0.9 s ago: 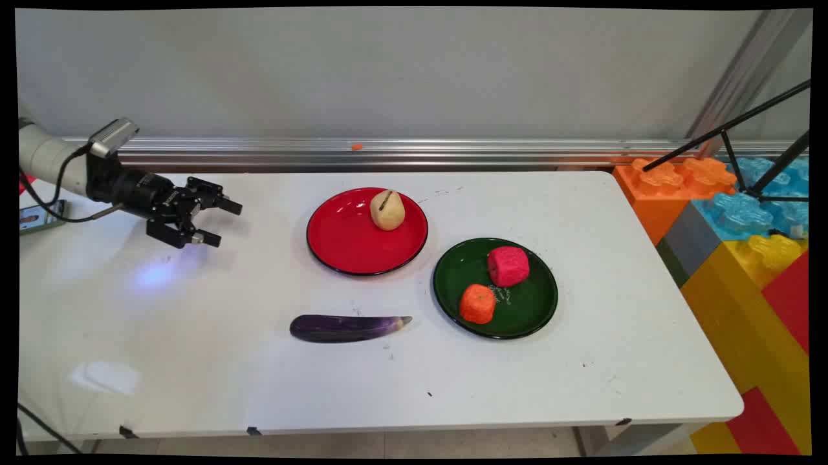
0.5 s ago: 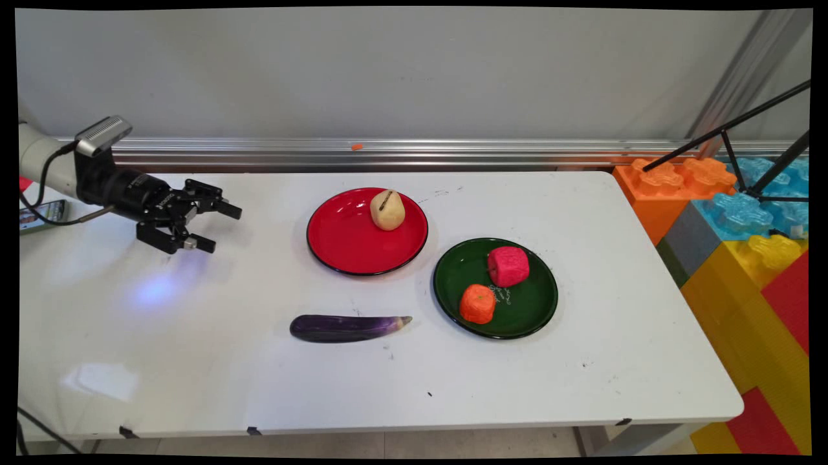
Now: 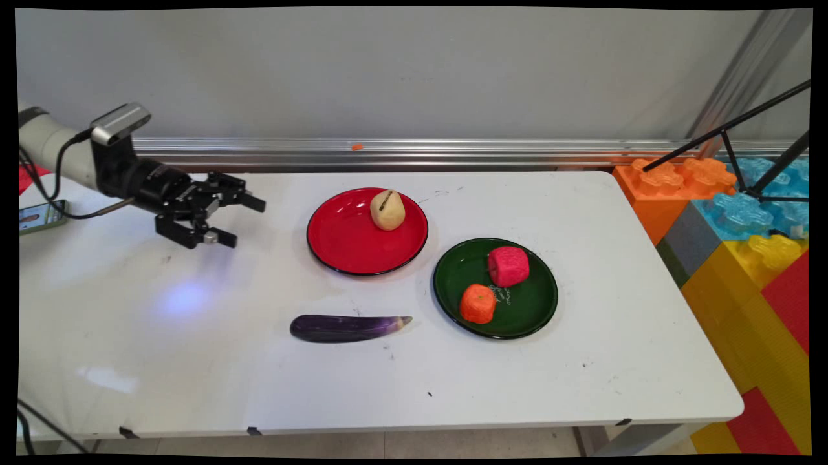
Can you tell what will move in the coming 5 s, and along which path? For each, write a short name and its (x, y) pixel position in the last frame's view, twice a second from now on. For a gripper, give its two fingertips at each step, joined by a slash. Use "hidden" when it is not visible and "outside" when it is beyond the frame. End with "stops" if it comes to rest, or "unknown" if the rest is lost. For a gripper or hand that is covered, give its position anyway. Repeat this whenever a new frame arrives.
black robot gripper: (264, 207)/(235, 242) (314, 210)/(286, 245) (362, 216)/(342, 251) (387, 233)/(366, 268) (411, 250)/(391, 285) (433, 259)/(416, 296) (453, 265)/(440, 305) (469, 272)/(455, 312) (479, 276)/(463, 315) stops

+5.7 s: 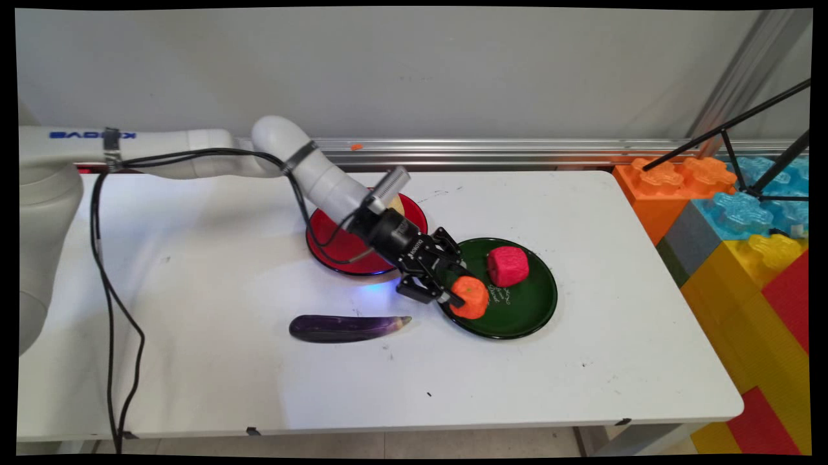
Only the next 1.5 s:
orange cube: (468, 297) (445, 311) (422, 325) (401, 338)
black robot gripper: (472, 278)/(462, 305) (451, 292)/(437, 319) (429, 306)/(412, 333) (409, 319)/(389, 346)

